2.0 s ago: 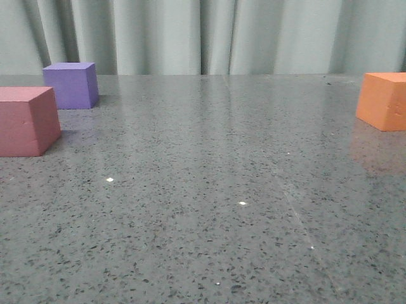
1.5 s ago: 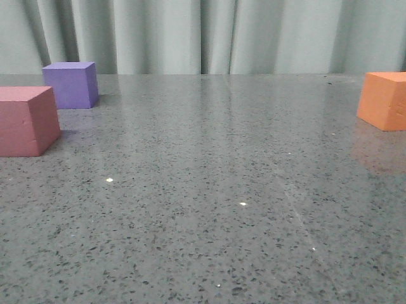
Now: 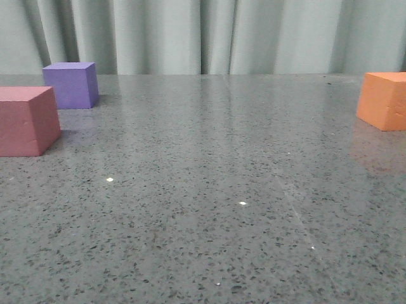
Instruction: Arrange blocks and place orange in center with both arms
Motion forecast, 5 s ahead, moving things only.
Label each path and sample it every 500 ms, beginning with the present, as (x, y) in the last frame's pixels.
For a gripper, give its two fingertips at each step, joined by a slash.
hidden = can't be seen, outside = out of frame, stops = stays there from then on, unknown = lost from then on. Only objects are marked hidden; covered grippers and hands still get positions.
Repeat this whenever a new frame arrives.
orange block: (393, 101) (393, 101) (393, 101) (393, 101) (393, 101) (394, 101) (392, 90) (352, 67) (266, 54) (238, 73) (211, 92)
robot's right gripper: outside outside outside outside (382, 63)/outside (374, 98)/outside (378, 94)/outside (350, 55)/(386, 59) (244, 47)/(281, 55) (192, 78)/(230, 84) (182, 93)/(219, 99)

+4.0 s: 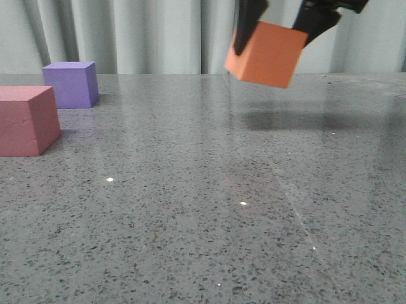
orange block: (266, 54) (238, 73) (211, 92) (198, 100) (196, 102) stops
robot's right gripper: (244, 47)/(281, 55) (192, 78)/(230, 84) (182, 93)/(219, 99) (180, 95)/(218, 101) (174, 100)/(222, 108) (169, 41)/(218, 51) outside outside outside outside outside

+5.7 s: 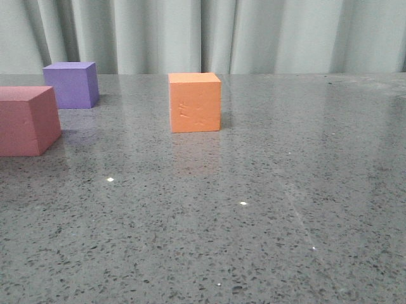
orange block: (195, 103) (195, 103) (195, 103) (195, 103) (195, 103) (195, 103) (193, 102) (167, 66) (115, 24) (57, 23) (30, 37)
robot's left gripper: outside outside (172, 6)/(221, 1) (176, 38)/(223, 37) (172, 65)/(218, 66) (172, 80)/(217, 81) (176, 98)/(213, 99) (171, 83)/(203, 84) outside (38, 7)/(75, 14) (19, 30)/(56, 33)

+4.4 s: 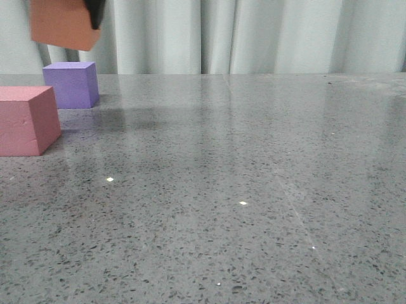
orange block: (65, 20) (29, 37) (37, 36) (33, 55) (42, 71) (50, 85) (53, 91) (56, 96) (57, 98) (56, 98) (53, 98)
robot's left gripper: (52, 6)/(89, 15) (15, 32)/(52, 35) (27, 32)/(63, 34) (25, 50)/(60, 52) (33, 53)/(67, 54) (44, 79)/(76, 81) (47, 85)/(78, 87) (49, 92)/(79, 95) (49, 92)/(79, 95) (46, 91)/(82, 95) (37, 93)/(79, 99)

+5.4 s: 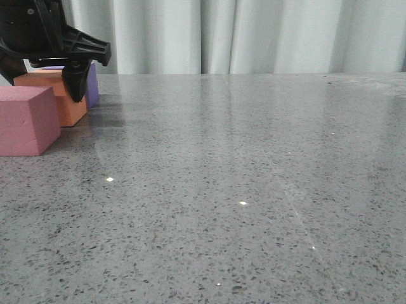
robot's left gripper: (33, 84)/(75, 90) (23, 52)/(67, 57) outside outside outside outside outside outside outside outside outside

